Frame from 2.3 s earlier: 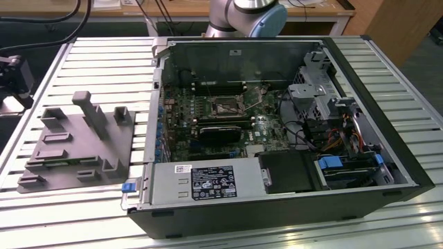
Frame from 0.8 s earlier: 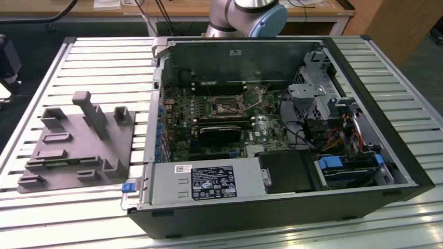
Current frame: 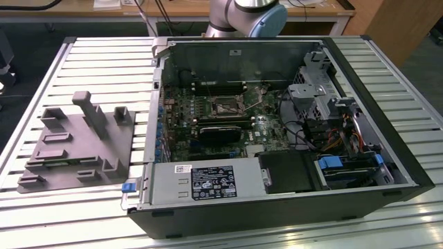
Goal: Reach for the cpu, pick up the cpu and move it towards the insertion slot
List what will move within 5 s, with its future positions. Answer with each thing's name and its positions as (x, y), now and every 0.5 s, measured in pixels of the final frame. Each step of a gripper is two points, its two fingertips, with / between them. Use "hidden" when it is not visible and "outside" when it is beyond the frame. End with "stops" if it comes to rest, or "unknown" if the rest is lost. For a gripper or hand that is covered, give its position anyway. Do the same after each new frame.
silver square CPU: (1, 88) (1, 86) (1, 85) (1, 83) (1, 82) (1, 79) (1, 77) (3, 76) (10, 76) (16, 76) (23, 76)
gripper: (16, 84)/outside (12, 80)/outside (10, 77)/outside (10, 77)/outside (13, 77)/outside (19, 77)/outside (25, 77)/outside (30, 76)/(1, 78) (36, 76)/(7, 78) (42, 76)/(13, 78) (48, 76)/(20, 77)

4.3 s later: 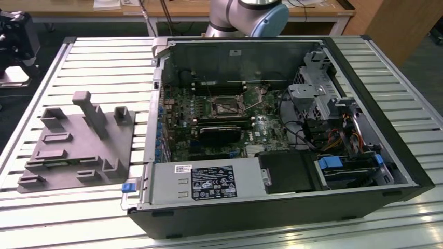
silver square CPU: (13, 76) (20, 76) (27, 75) (33, 75) (40, 75) (47, 74) (52, 74) (58, 73) (63, 73) (68, 73) (74, 73)
gripper: (40, 76)/(11, 78) (46, 76)/(17, 77) (52, 76)/(24, 77) (58, 76)/(30, 77) (65, 75)/(36, 77) (70, 75)/(43, 77) (76, 75)/(48, 76) (81, 75)/(53, 76) (86, 75)/(58, 76) (91, 74)/(64, 76) (96, 74)/(69, 76)

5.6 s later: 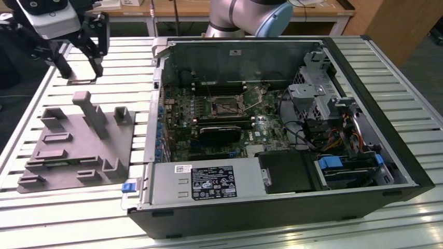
silver square CPU: (82, 72) (88, 72) (95, 72) (104, 72) (112, 72) (119, 72) (127, 71) (135, 71) (144, 71) (152, 71) (159, 70)
gripper: (104, 74)/(77, 75) (110, 74)/(83, 75) (117, 74)/(90, 75) (125, 73)/(99, 75) (132, 73)/(106, 75) (139, 73)/(114, 74) (147, 73)/(121, 74) (154, 72)/(129, 74) (162, 72)/(137, 73) (170, 72)/(145, 73) (178, 72)/(153, 73)

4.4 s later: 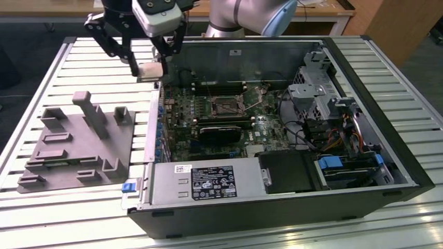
silver square CPU: (150, 71) (158, 70) (165, 70) (173, 70) (180, 70) (189, 70) (198, 70) (206, 69) (212, 70) (218, 71) (224, 71)
gripper: (169, 72)/(143, 73) (176, 72)/(151, 73) (183, 71)/(159, 73) (191, 71)/(166, 72) (197, 71)/(173, 72) (205, 71)/(181, 72) (213, 70)/(189, 72) (221, 70)/(198, 71) (228, 71)/(204, 73) (234, 73)/(211, 74) (239, 73)/(217, 75)

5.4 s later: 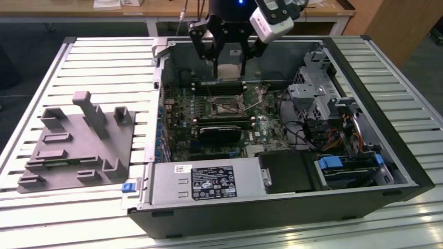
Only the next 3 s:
silver square CPU: (228, 72) (232, 71) (234, 70) (235, 68) (235, 65) (235, 63) (236, 60)
gripper: (242, 73)/(220, 74) (245, 72)/(223, 73) (246, 71)/(225, 72) (247, 68)/(226, 69) (247, 66)/(227, 67) (247, 64)/(227, 65) (247, 61)/(228, 62)

